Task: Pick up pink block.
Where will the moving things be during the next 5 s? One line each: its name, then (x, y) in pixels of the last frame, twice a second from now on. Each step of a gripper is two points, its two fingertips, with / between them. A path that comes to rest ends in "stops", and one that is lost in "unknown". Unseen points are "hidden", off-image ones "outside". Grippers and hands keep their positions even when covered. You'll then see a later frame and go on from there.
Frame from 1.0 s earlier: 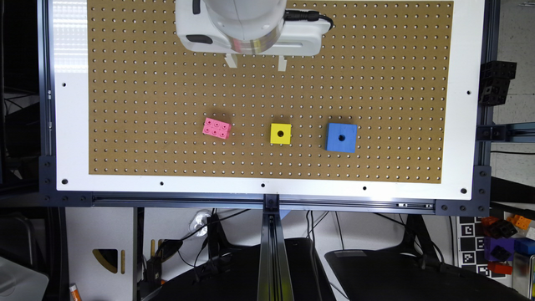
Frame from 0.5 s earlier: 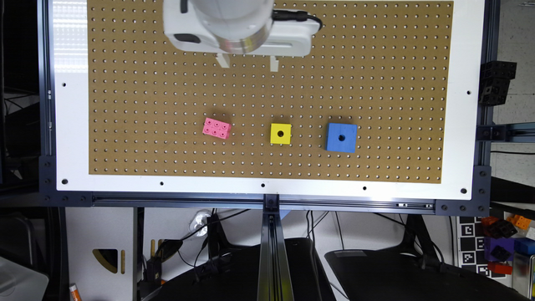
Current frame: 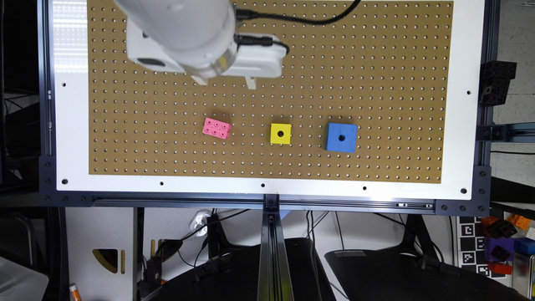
robot gripper: (203, 84)/(252, 89) (193, 101)/(242, 105) (191, 105)/(237, 109) (188, 108)/(233, 112) (186, 112)/(228, 115) (192, 118)/(231, 121) (198, 124)/(234, 127) (200, 127)/(234, 129) (204, 127)/(230, 130) (201, 128)/(227, 130) (192, 126)/(221, 128)

